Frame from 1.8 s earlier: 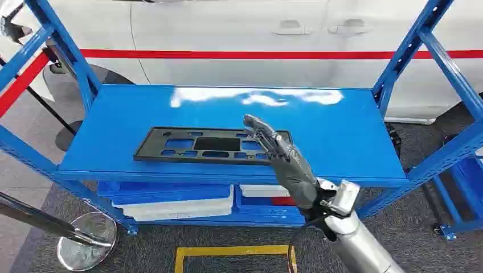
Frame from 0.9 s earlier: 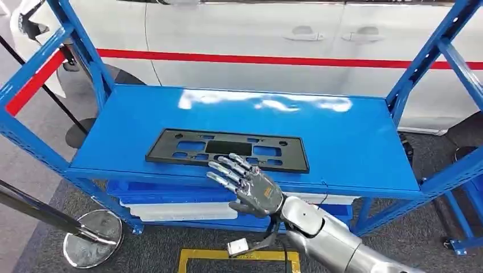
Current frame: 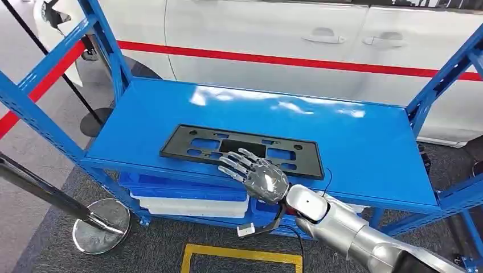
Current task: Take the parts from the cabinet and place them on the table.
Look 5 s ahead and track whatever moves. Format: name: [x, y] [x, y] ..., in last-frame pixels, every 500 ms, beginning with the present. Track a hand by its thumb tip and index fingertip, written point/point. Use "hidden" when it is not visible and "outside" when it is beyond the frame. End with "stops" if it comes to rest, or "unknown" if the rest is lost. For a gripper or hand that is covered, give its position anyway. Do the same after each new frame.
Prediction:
black license plate holder: [243, 152] [244, 146] [248, 141] [250, 140] [248, 139] [248, 140] [226, 125] [313, 101] [340, 95] [343, 94] [347, 92]
right five-fingered robot hand: [244, 187]/[219, 168] [260, 167]/[243, 144] [267, 155]/[252, 129] [270, 153]/[262, 132] [270, 152]/[265, 138] [270, 152]/[263, 139] [257, 150]/[255, 135] [267, 164]/[273, 152] [270, 165]/[277, 155] [270, 163]/[277, 153] [270, 161]/[276, 151]

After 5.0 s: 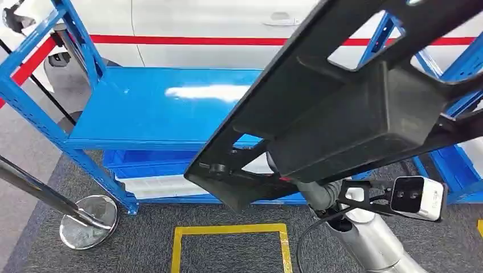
black license plate holder: [347, 92] [344, 76] [339, 68] [333, 66] [326, 63] [329, 69] [344, 95] [359, 120] [374, 145] [368, 156] [359, 159]
right five-fingered robot hand: [270, 161]/[276, 151] [283, 135]/[275, 125] [287, 123]/[271, 113] [284, 120]/[267, 109] [281, 116]/[263, 106] [277, 138]/[258, 119] [283, 169]/[268, 152] [289, 200]/[277, 185] [294, 232]/[287, 217] outside [290, 258]/[296, 243]

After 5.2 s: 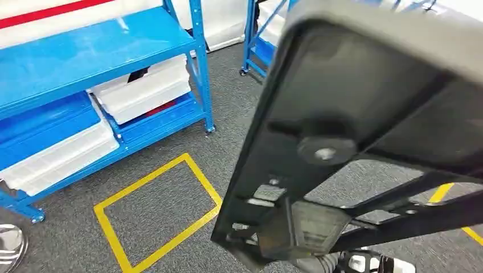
black license plate holder: [355, 157] [341, 191] [332, 204] [324, 196] [324, 184] [319, 141] [295, 118] [285, 117] [284, 114] [295, 111] [315, 113]
right five-fingered robot hand: [290, 258]/[296, 243] outside outside outside outside [286, 242]/[307, 221] [276, 209]/[297, 186] [271, 206]/[292, 183] [270, 205]/[291, 181] [276, 204]/[297, 180] [282, 211]/[304, 188]

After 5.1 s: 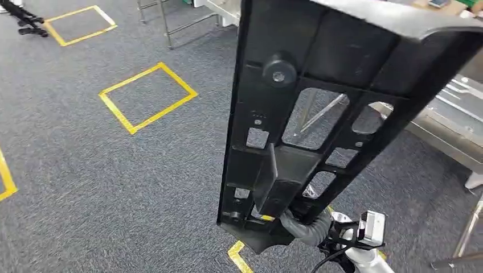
black license plate holder: [320, 113] [328, 118] [328, 121] [328, 119] [329, 118] [325, 119] [321, 120] [326, 114] [332, 110] [335, 109] [331, 110]
right five-fingered robot hand: [284, 213]/[306, 190] [289, 216]/[311, 194] [287, 221]/[309, 198] [288, 219]/[309, 196] [287, 219]/[309, 196] [286, 216]/[308, 194] [286, 216]/[307, 193] [287, 214]/[309, 191] [290, 213]/[313, 191] stops

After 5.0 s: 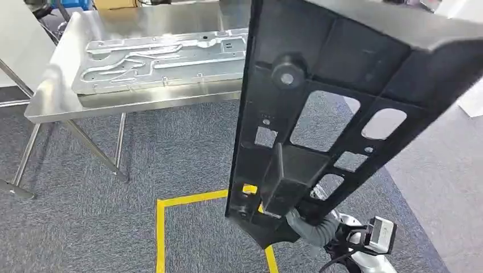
black license plate holder: [331, 110] [324, 122] [317, 134] [309, 129] [301, 123] [300, 124] [304, 125] [311, 122] [318, 119] [311, 112] [270, 89]
right five-fingered robot hand: [290, 212]/[313, 189] [287, 219]/[311, 196] [285, 226]/[308, 202] [283, 221]/[305, 197] [281, 216]/[302, 193] [283, 215]/[303, 192] [285, 216]/[305, 194] [286, 216]/[307, 194] [287, 215]/[309, 194] [288, 201]/[309, 181] [290, 152]/[296, 129]

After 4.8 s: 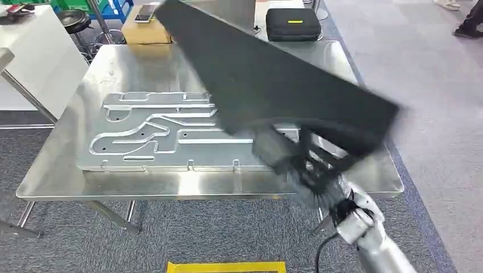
black license plate holder: [294, 104] [232, 66] [262, 126] [246, 126] [241, 126] [238, 127] [232, 124] [231, 110] [227, 94] [229, 80] [218, 65]
right five-fingered robot hand: [290, 179]/[308, 161] [291, 110]/[278, 81] [284, 135]/[277, 119] [278, 138]/[266, 118] [283, 122]/[267, 90] [347, 121]/[352, 75] [426, 170]/[471, 127] [393, 221]/[428, 195] outside outside outside

